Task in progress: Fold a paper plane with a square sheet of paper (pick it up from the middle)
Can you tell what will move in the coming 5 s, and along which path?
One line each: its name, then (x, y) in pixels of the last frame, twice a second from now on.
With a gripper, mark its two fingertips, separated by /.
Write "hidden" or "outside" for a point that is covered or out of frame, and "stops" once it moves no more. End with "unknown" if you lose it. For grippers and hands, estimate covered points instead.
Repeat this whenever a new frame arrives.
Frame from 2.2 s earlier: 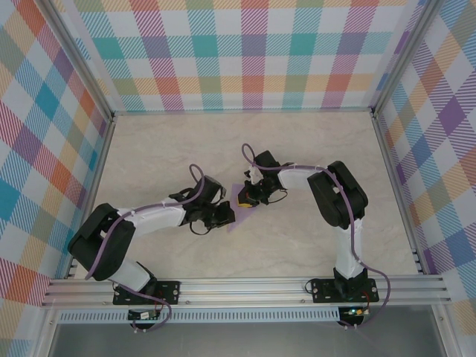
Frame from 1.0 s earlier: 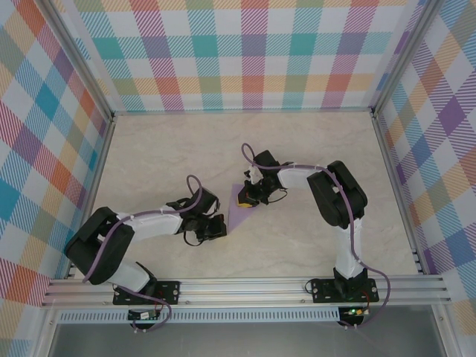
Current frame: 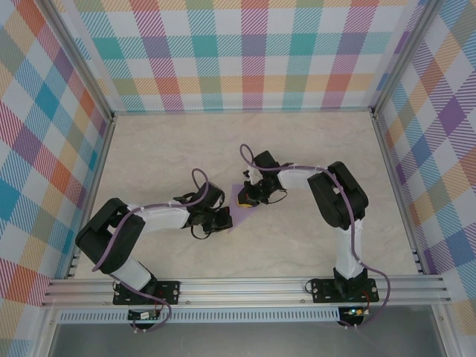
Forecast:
purple folded paper: (241, 204) (241, 204) (241, 204) (241, 204) (241, 204) (240, 204) (240, 205) (240, 205) (240, 202) (236, 182) (232, 166)
robot's left gripper: (231, 226)/(231, 226) (230, 226)/(230, 226) (230, 226)/(230, 226) (230, 227)/(230, 227) (229, 227)/(229, 227) (213, 208)/(232, 202) (205, 208)/(227, 199) (204, 210)/(227, 201) (200, 209)/(222, 198) (221, 196)/(234, 182) (227, 186)/(232, 180)
robot's right gripper: (239, 204)/(239, 204) (233, 212)/(233, 212) (234, 217)/(234, 217) (240, 200)/(240, 200) (258, 177)/(258, 177) (245, 191)/(253, 195) (240, 198)/(248, 203) (232, 197)/(238, 200) (234, 200)/(235, 200) (231, 165)/(232, 166) (229, 164)/(229, 165)

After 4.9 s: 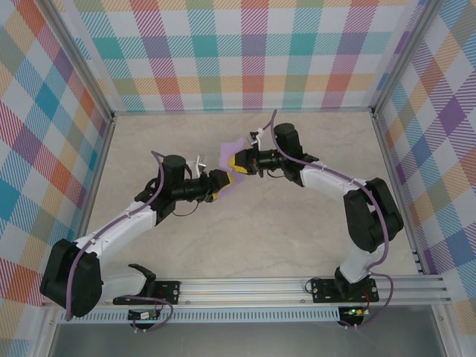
purple folded paper: (232, 165) (230, 169) hidden (212, 185) (217, 193) (223, 198) (228, 201) (234, 203) stops
robot's left gripper: (227, 188)/(233, 180) (227, 183)/(228, 182) (202, 187)/(203, 187) (196, 194)/(197, 194) (220, 198)/(241, 200) (180, 199)/(204, 189) (169, 207)/(192, 193) (178, 207)/(200, 193) (195, 213)/(209, 201) (213, 214)/(221, 206) (218, 215)/(225, 210)
robot's right gripper: (229, 164)/(229, 165) (229, 166)/(230, 168) (245, 166)/(260, 172) (263, 177)/(282, 183) (270, 180)/(288, 186) (223, 202)/(232, 203) (216, 211)/(224, 210) (233, 218)/(241, 215) (233, 205)/(240, 205) (241, 207)/(247, 208) (242, 205)/(247, 208)

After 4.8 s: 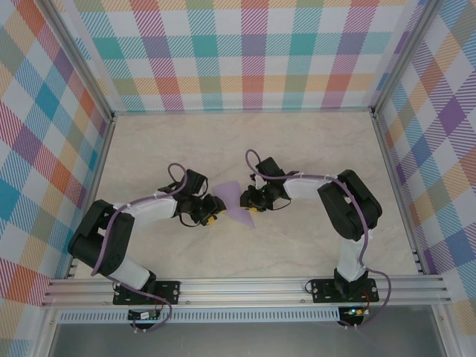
robot's left gripper: (217, 218)/(224, 212) (218, 212)/(225, 207) (224, 210)/(229, 206) (227, 207)/(230, 205) (229, 205)/(230, 205) (228, 206)/(229, 205) (228, 204)/(229, 203) (228, 203)/(229, 202) (203, 195)/(214, 185) (207, 209)/(214, 202) (225, 209)/(228, 206)
robot's right gripper: (241, 206)/(247, 208) (242, 205)/(247, 207) (242, 205)/(247, 207) (241, 204)/(248, 206) (241, 202)/(249, 204) (238, 212)/(249, 205) (233, 218)/(241, 206) (235, 210)/(238, 205) (236, 212)/(237, 211) (238, 211)/(239, 211) (239, 210)/(240, 210)

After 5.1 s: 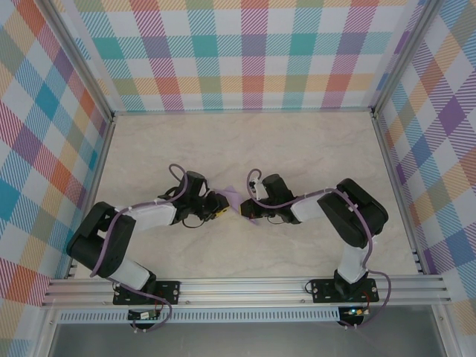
robot's left gripper: (226, 209)/(229, 206) (232, 206)/(234, 204) (233, 208)/(235, 207) (234, 207)/(236, 205) (235, 206)/(236, 205) (235, 207)/(236, 206) (235, 207)/(236, 206) (237, 203)/(238, 202) (238, 209)/(240, 208) stops
robot's right gripper: (240, 210)/(240, 210) (240, 210)/(241, 210) (240, 210)/(240, 210) (239, 210)/(240, 210) (238, 210)/(240, 210) (239, 210)/(243, 211) (244, 214)/(245, 215) (243, 214)/(245, 215) (243, 214)/(246, 215) (246, 216)/(248, 216) (247, 219)/(249, 219)

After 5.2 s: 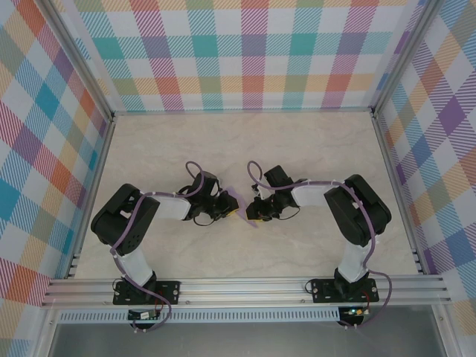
robot's right gripper: (246, 219)/(249, 219) (248, 218)/(251, 219) (250, 221)/(251, 222) (250, 222)/(253, 222) (252, 224)/(253, 224) (250, 211)/(252, 212) (244, 219)/(244, 219) (246, 223)/(246, 223) (249, 226)/(249, 226) (255, 232)/(255, 232) (244, 213)/(244, 213)

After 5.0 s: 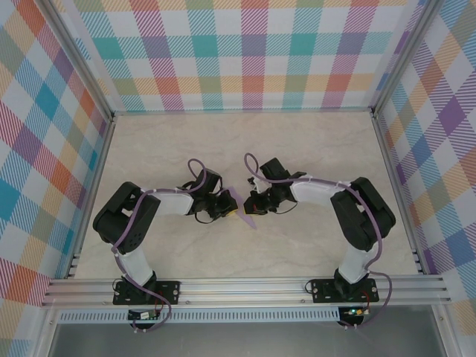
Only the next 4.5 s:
robot's left gripper: (236, 210)/(237, 209) (236, 210)/(237, 209) (236, 210)/(237, 209) (236, 210)/(237, 209) (236, 209)/(237, 209) (238, 206)/(239, 206) (234, 208)/(234, 208) (221, 202)/(223, 201) (237, 199)/(238, 199) (232, 204)/(233, 203)
robot's right gripper: (244, 213)/(244, 213) (244, 218)/(244, 218) (252, 230)/(252, 230) (248, 216)/(248, 216) (243, 214)/(243, 214) stops

